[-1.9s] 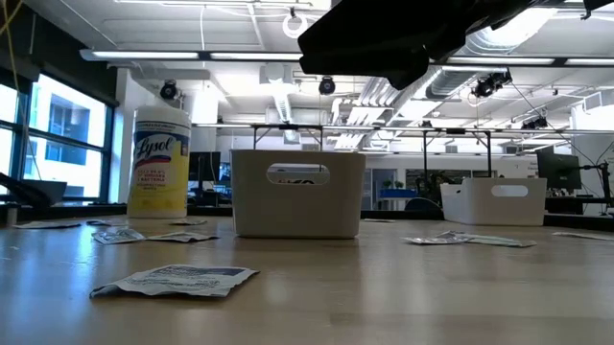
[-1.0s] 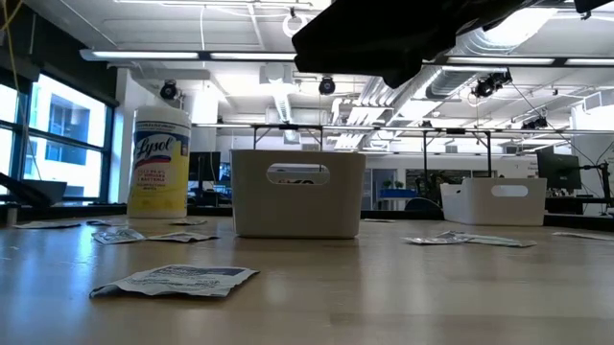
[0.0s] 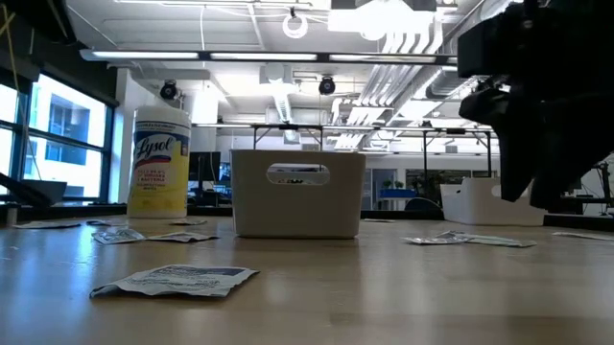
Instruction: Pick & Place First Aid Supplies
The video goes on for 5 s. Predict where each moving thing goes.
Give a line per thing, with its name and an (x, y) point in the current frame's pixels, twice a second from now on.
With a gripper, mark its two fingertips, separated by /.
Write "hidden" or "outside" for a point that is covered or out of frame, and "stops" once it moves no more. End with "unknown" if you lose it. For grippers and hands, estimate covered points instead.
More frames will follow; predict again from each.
white wrapped bandage: (491, 240) (491, 240) (491, 240) (491, 241) (492, 241) (493, 241) (492, 241) (493, 239) (490, 234) (460, 183) (439, 119)
printed foil packet: (437, 241) (437, 241) (437, 241) (437, 241) (437, 241) (437, 241) (437, 241) (437, 241) (437, 240) (408, 237) (388, 236)
robot's left gripper: (69, 43)/(60, 40) (74, 46)/(65, 44) (81, 42)/(72, 39) (82, 39)/(73, 35) (85, 37)/(75, 33) (90, 36)/(81, 32) (90, 35)/(81, 31) (90, 35)/(81, 31) (109, 29)/(103, 25) (157, 0)/outside (304, 77)/(308, 82)
robot's right gripper: (531, 207)/(506, 200) (537, 241)/(513, 232) (532, 254)/(509, 247) (520, 252)/(517, 251) (534, 248)/(517, 242) (528, 238)/(516, 235) (526, 244)/(514, 241) (532, 265)/(522, 262) (527, 267)/(526, 266) (475, 150)/(475, 150) (467, 68)/(467, 69)

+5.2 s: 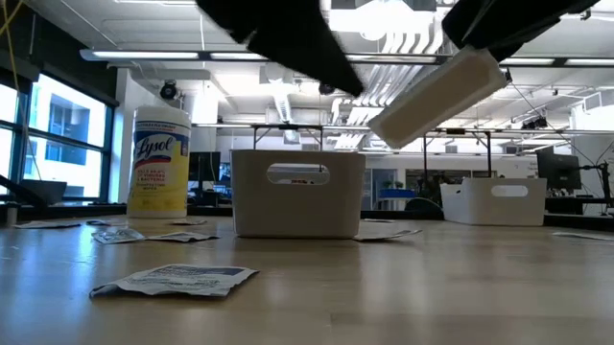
white wrapped bandage: (437, 98) (427, 72) (379, 43) (230, 2) hidden hidden hidden hidden hidden hidden hidden
robot's left gripper: (353, 83)/(361, 88) (409, 97)/(420, 102) (402, 64)/(403, 64) outside outside outside outside outside outside outside outside
robot's right gripper: (469, 46)/(469, 46) outside outside/(443, 0) outside outside outside outside outside (573, 156)/(566, 154) outside outside

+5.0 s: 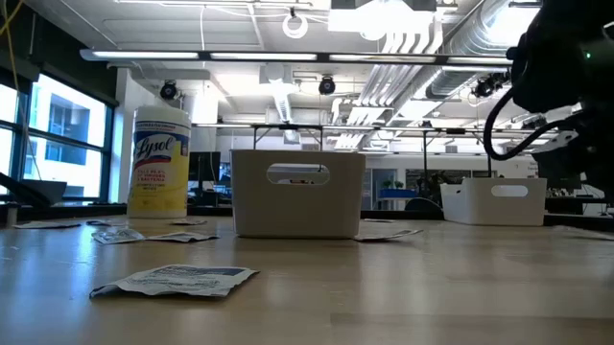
white wrapped bandage: (594, 234) (595, 234) (602, 236) (565, 193) (531, 92) (506, 49) (468, 26) (356, 10) (261, 3) hidden hidden
robot's left gripper: outside (1, 14)/outside (35, 13)/outside outside (331, 15)/outside (459, 13)/outside (451, 34)/(455, 11) (424, 49)/(424, 49) (75, 33)/(75, 33) outside outside
robot's right gripper: outside outside outside outside (583, 37)/(583, 37) (598, 8)/(597, 8) outside outside outside outside/(405, 23) (425, 0)/(404, 26)

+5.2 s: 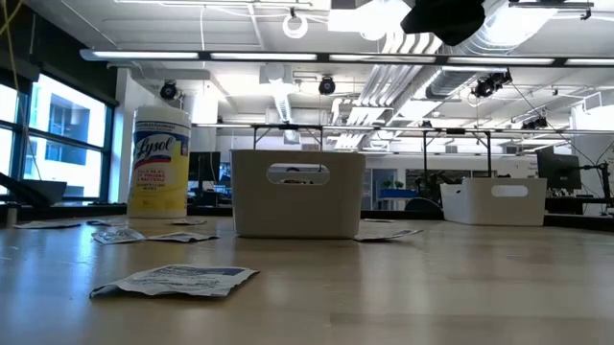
small blue and white sachet: (106, 223) (106, 223) (106, 223) (106, 223) (106, 223) (110, 224) (126, 225) (119, 227) stops
robot's left gripper: outside outside outside (61, 120)/(61, 121) (120, 204)/(120, 206) (114, 215)/(116, 217) (129, 228)/(131, 228) (120, 196)/(124, 195) (133, 209)/(133, 208) (124, 208)/(120, 208) (130, 223)/(118, 229)
robot's right gripper: (425, 1)/(404, 26) (427, 1)/(407, 27) (433, 7)/(413, 33) (430, 15)/(411, 38) (439, 49)/(421, 68) (461, 84)/(440, 106) stops

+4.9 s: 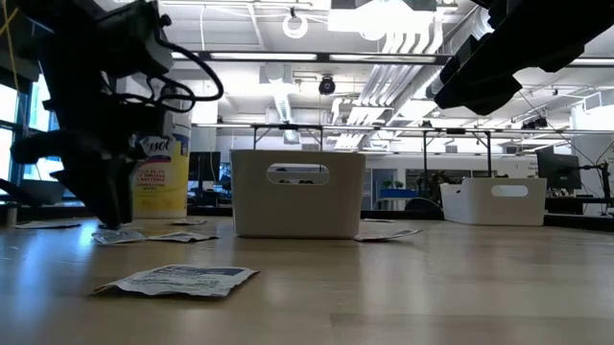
small blue and white sachet: (119, 227) (117, 228) (117, 228) (124, 216) (121, 229) (121, 230) (121, 230) (120, 230) (119, 229) (121, 221) (140, 162)
robot's left gripper: (127, 222)/(116, 227) (126, 226)/(119, 229) (114, 242)/(112, 243) (136, 209)/(136, 209) (134, 168)/(134, 168) (137, 182)/(125, 181) (131, 214)/(116, 215) (138, 223)/(124, 225) (120, 250)/(117, 251) (132, 241)/(132, 241) (158, 177)/(158, 177)
robot's right gripper: (460, 81)/(438, 103) (460, 80)/(438, 102) (460, 81)/(438, 102) (455, 71)/(433, 94) (442, 59)/(421, 81) (435, 58)/(416, 79) (436, 57)/(417, 79) (436, 58)/(417, 79) (435, 58)/(416, 79) (435, 58)/(416, 79) (414, 40)/(399, 60)

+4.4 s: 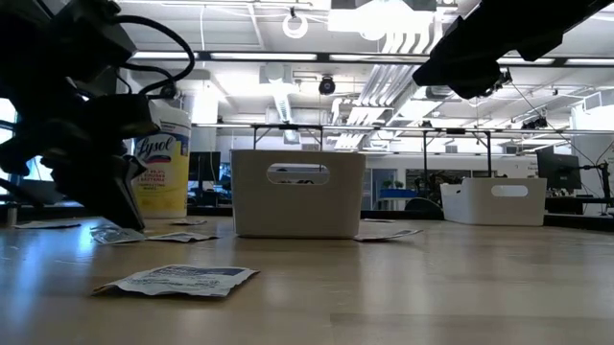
small blue and white sachet: (118, 229) (138, 170) (158, 86) (168, 18) (182, 2) (197, 10) (215, 38) (231, 42) (281, 31) (371, 53) (455, 118)
robot's left gripper: (127, 247)/(127, 247) (153, 191)/(153, 191) (160, 62)/(160, 62) outside outside outside outside (241, 6)/(239, 2) outside (204, 28)/(204, 28) (235, 93)/(235, 93)
robot's right gripper: (435, 58)/(416, 79) (421, 48)/(405, 67) outside/(338, 5) outside outside outside outside (218, 14)/(218, 14) (232, 13)/(232, 13) (367, 26)/(367, 26) (450, 115)/(450, 115)

